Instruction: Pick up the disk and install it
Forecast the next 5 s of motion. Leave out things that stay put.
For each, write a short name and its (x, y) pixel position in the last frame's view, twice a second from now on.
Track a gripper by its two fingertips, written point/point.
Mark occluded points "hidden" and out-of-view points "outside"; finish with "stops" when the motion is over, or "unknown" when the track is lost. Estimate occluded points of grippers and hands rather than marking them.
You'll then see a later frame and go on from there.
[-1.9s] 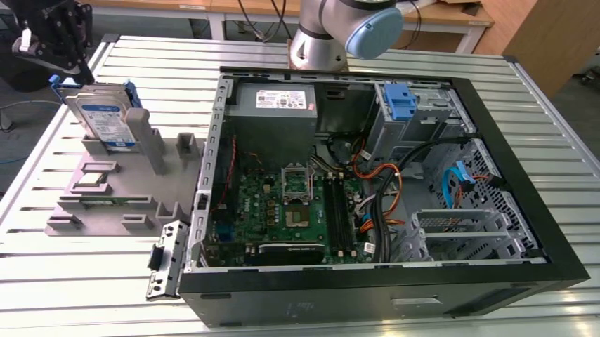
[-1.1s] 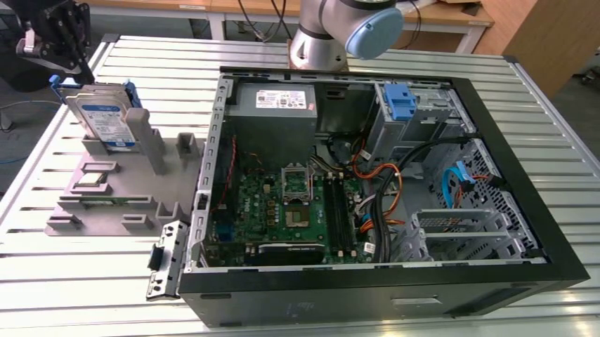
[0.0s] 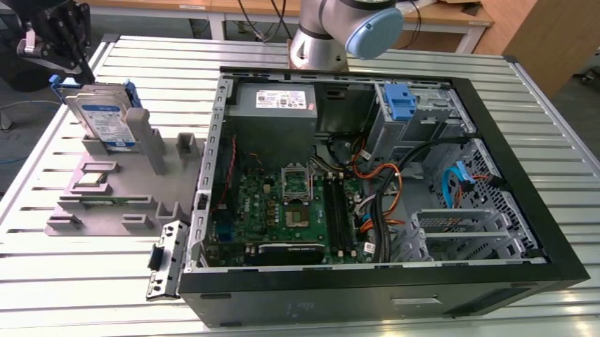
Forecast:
gripper: (88, 86)/(88, 86) (88, 86)/(88, 86) (88, 86)/(88, 87) (88, 87)/(88, 87) (88, 87)/(88, 87) (90, 84)/(86, 90) (93, 78)/(82, 94) (94, 75)/(80, 97) (97, 80)/(83, 101) (98, 83)/(85, 104) (101, 87)/(88, 108)

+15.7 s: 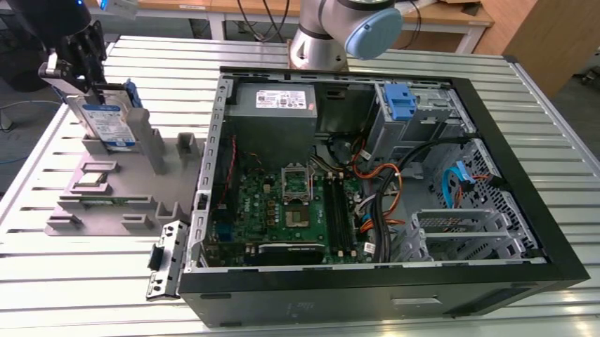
gripper: (104, 95)/(98, 106) (104, 96)/(98, 106) (104, 96)/(98, 106) (104, 96)/(98, 106) (104, 96)/(98, 106) (104, 96)/(99, 107) (104, 95)/(98, 106) (102, 92)/(97, 103) (101, 89)/(95, 100) (99, 86)/(93, 97) (98, 84)/(92, 95)

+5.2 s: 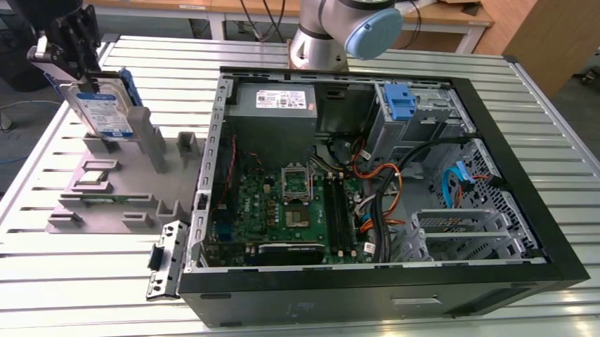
hard disk in blue caddy: (97, 104) (97, 103) (97, 102) (97, 101) (95, 98) (93, 94) (92, 91) (90, 88) (89, 85) stops
gripper: (97, 84)/(91, 94) (97, 83)/(91, 94) (97, 83)/(91, 94) (96, 81)/(90, 92) (94, 77)/(88, 88) (91, 73)/(85, 83) (89, 68)/(82, 79) (86, 63)/(80, 74) stops

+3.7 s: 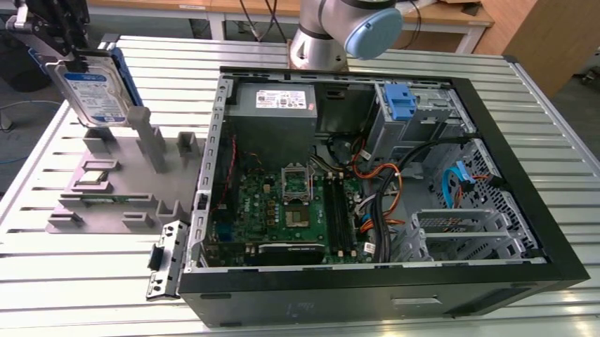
hard disk in blue caddy: (89, 86) (88, 85) (88, 83) (87, 81) (86, 81) (86, 81) (86, 79) (85, 77) stops
gripper: (87, 63)/(80, 74) (86, 63)/(80, 74) (86, 62)/(79, 73) (84, 58)/(77, 69) (83, 57)/(76, 68) (83, 56)/(76, 67) (82, 55)/(75, 66) (81, 53)/(74, 64) stops

